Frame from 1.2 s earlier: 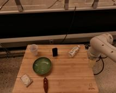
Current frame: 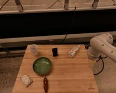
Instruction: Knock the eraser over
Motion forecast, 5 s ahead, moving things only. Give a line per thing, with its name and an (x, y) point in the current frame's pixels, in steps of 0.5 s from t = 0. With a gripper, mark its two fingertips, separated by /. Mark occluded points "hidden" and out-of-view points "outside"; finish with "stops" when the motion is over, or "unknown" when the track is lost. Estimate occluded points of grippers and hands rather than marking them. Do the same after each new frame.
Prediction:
robot's right gripper: (89, 67)/(86, 54) (89, 67)/(86, 54) (87, 64)/(84, 52) (85, 63)/(82, 50) (83, 62)/(79, 50) (80, 61)/(77, 49) (78, 61)/(75, 49) (76, 58)/(74, 51) (74, 54)/(74, 53) (71, 54)/(71, 53) (68, 53)/(68, 52)

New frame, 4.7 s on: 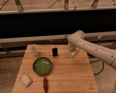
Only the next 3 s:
robot's right gripper: (69, 53)/(69, 52) (67, 52)/(67, 51) (65, 51)/(64, 51) (61, 51)/(61, 50) (59, 50)/(59, 49) (57, 50)/(56, 49) (55, 50)/(55, 49)

